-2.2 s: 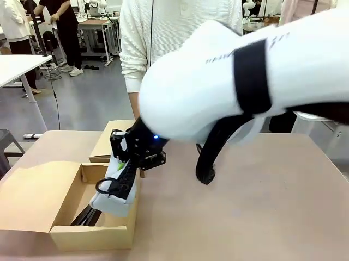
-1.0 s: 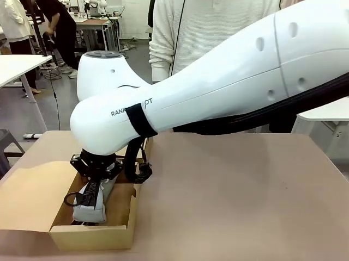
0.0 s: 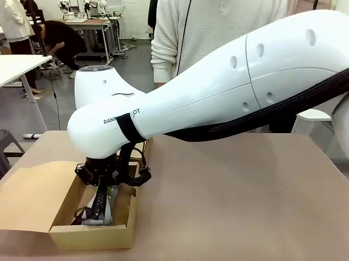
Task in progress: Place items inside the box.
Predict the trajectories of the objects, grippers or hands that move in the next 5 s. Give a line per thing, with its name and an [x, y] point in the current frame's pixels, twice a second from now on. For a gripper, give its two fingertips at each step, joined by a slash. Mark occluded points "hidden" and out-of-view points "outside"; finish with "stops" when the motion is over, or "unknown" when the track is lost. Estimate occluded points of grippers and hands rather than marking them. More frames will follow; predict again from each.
grey pencil case with black zipper: [101, 202] [103, 199] [104, 196] stops
robot's left gripper: outside outside outside outside outside outside outside outside outside outside/[1, 123] [35, 141]/[36, 133]
robot's right gripper: [116, 191]/[90, 190] [116, 188]/[86, 187] [126, 177]/[93, 173] [151, 174]/[122, 159] [141, 166]/[111, 150] [217, 117]/[205, 84] [293, 137]/[300, 103] stops

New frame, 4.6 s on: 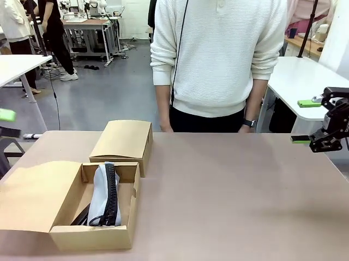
cardboard box with hinged lid: [72, 204] [72, 204] [72, 204] [72, 204] [72, 204] [72, 204] [71, 202] [70, 195] [70, 191] [76, 190] [88, 194]
robot's left gripper: [5, 110]/[13, 127] [36, 141]/[35, 129] [33, 141]/[35, 131] outside outside outside outside/[7, 174] outside/[12, 162] outside outside/[30, 159] [41, 176]/[63, 149]

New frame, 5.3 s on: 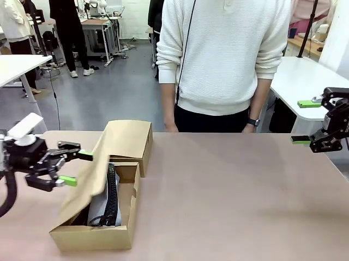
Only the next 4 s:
robot's left gripper: [72, 178]/[89, 154] [103, 173]/[110, 152] [119, 175]/[120, 155] [116, 172]/[118, 151] [101, 161]/[105, 145] [101, 161]/[105, 145] [96, 159]/[101, 145] [70, 149]/[79, 148] [22, 101]/[42, 118]

